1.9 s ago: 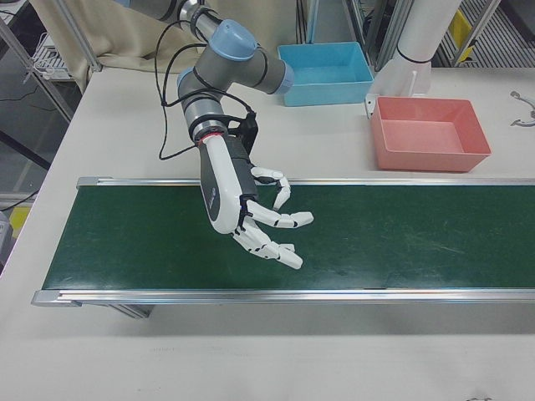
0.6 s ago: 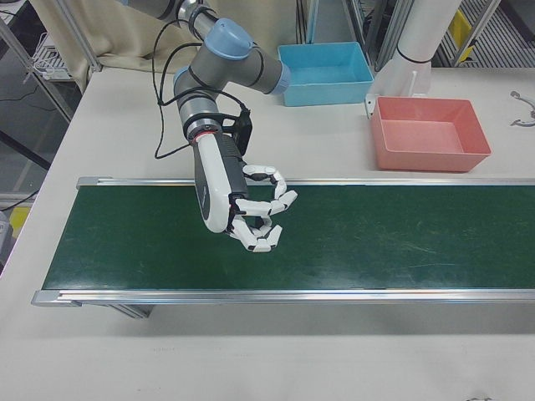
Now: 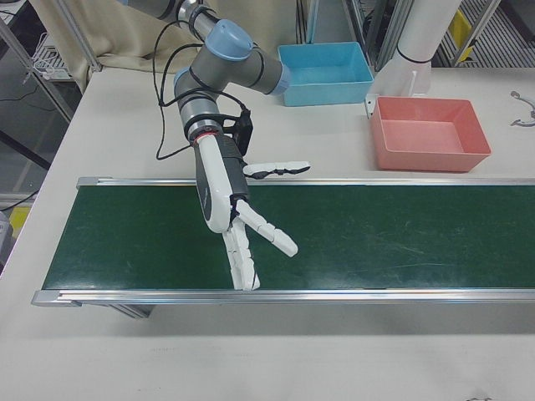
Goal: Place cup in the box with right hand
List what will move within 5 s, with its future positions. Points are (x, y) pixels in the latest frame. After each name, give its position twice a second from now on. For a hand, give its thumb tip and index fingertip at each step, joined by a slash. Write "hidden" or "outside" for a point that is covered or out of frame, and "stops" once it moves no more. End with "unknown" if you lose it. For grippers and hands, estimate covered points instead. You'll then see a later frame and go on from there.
white five-fingered robot hand: (308, 165)/(294, 252) (307, 163)/(289, 257) (306, 165)/(285, 263) (306, 173)/(284, 269) (305, 180)/(282, 274) (304, 182)/(278, 275) (307, 183)/(283, 274) (309, 184)/(285, 273) (313, 186)/(290, 272) (324, 186)/(306, 270) (339, 184)/(327, 266)

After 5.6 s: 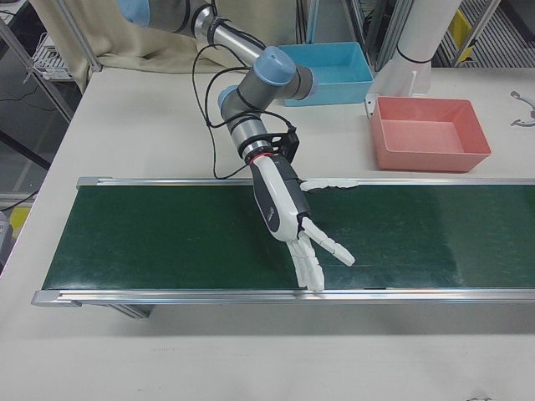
white five-fingered robot hand: (358, 183)/(352, 262) (358, 186)/(352, 262) (358, 188)/(352, 262) (357, 192)/(351, 261) (353, 197)/(348, 261) (353, 194)/(348, 260) (357, 191)/(354, 256) (362, 187)/(361, 253) (366, 183)/(367, 248) (370, 179)/(371, 243) (370, 178)/(371, 243)

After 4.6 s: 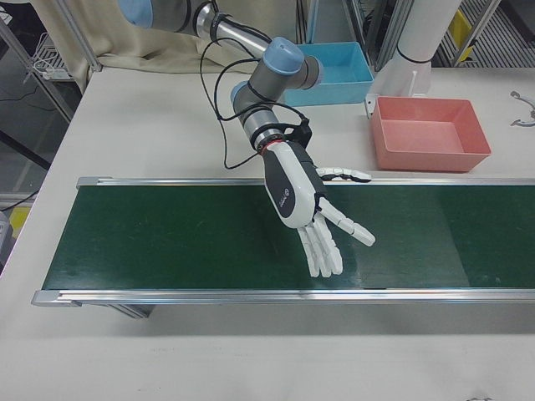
white five-fingered robot hand: (370, 178)/(372, 242) (370, 178)/(371, 243) (370, 179)/(370, 244) (367, 182)/(366, 247) (361, 188)/(357, 254) (356, 195)/(356, 255) (353, 201)/(370, 247) (353, 203)/(381, 241) (360, 191)/(375, 248) (368, 179)/(369, 255) (371, 178)/(370, 255)

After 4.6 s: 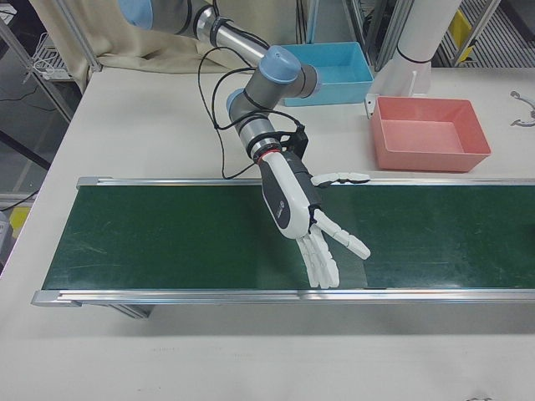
blue plastic cup: hidden hidden (533, 224) (532, 222) (524, 221) (516, 220) (507, 220) (497, 219) (487, 219) (477, 219) (466, 219)
white five-fingered robot hand: (369, 178)/(368, 256) (371, 177)/(370, 255) (373, 177)/(373, 255) (374, 179)/(374, 255) (375, 179)/(375, 255) (375, 179)/(375, 255) (375, 180)/(375, 255) (376, 179)/(376, 254) stops

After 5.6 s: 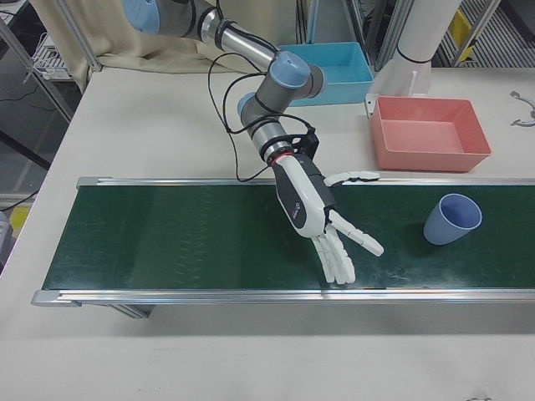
blue plastic cup: (452, 219) (442, 219) (431, 219) (419, 219) (409, 219) (398, 219) (387, 218) (377, 217) (372, 216) (383, 196) (395, 176)
white five-fingered robot hand: (380, 176)/(381, 253) (387, 173)/(388, 251) (391, 173)/(392, 251) (389, 180)/(388, 253) (382, 193)/(389, 250) (380, 199)/(390, 248) (388, 191)/(393, 249) (392, 188)/(394, 249) (392, 189)/(394, 248) (403, 170)/(411, 224) (415, 151)/(428, 200)

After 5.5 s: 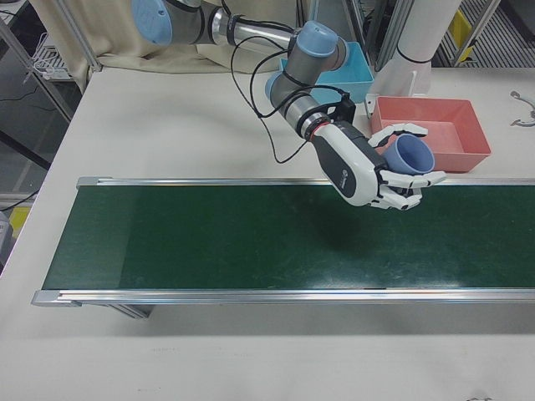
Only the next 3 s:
blue plastic cup: (407, 156) (422, 139) (436, 122) (451, 105) (454, 121) (456, 138) (458, 153)
white five-fingered robot hand: (426, 132)/(445, 175) (439, 118)/(459, 157) (451, 103)/(474, 139) (463, 89)/(488, 121) (441, 112)/(473, 141) (418, 136)/(457, 162) (398, 157)/(443, 180)

